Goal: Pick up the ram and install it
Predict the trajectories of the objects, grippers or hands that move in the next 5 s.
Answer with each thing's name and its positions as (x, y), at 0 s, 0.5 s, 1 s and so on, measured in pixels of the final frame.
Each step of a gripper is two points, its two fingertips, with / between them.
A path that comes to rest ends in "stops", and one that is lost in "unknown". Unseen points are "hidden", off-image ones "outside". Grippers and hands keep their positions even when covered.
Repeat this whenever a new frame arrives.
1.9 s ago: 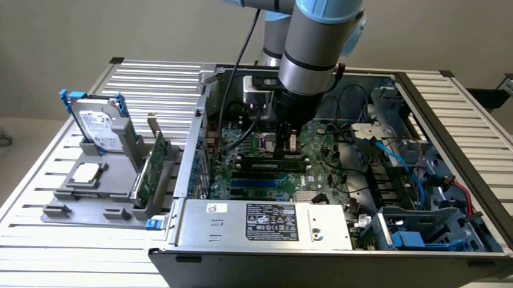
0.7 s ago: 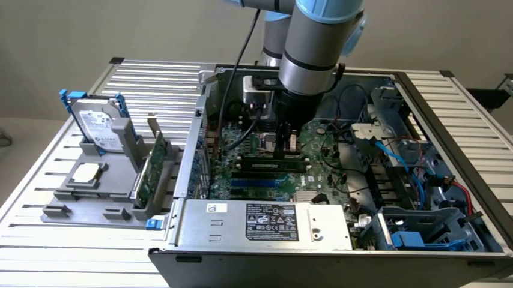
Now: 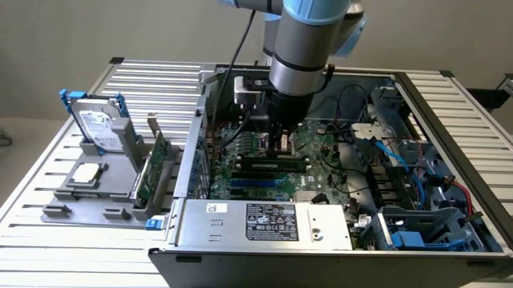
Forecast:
gripper: (271, 156)/(271, 156) (266, 157)/(266, 157) (265, 158)/(265, 158) (265, 159)/(265, 159) (265, 160)/(265, 160) (265, 158)/(265, 158) (270, 154)/(270, 154) (279, 155)/(279, 155) (282, 155)/(282, 155) (285, 157)/(285, 157) (287, 159)/(287, 159)

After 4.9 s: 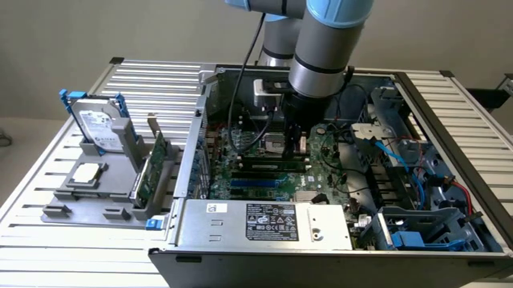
gripper: (287, 158)/(287, 158) (287, 160)/(287, 160) (287, 159)/(287, 160) (287, 159)/(287, 159) (287, 159)/(287, 159) (287, 160)/(287, 160) (287, 161)/(287, 161) (288, 156)/(288, 156) (284, 153)/(284, 153) (276, 152)/(276, 153) (275, 152)/(275, 153)

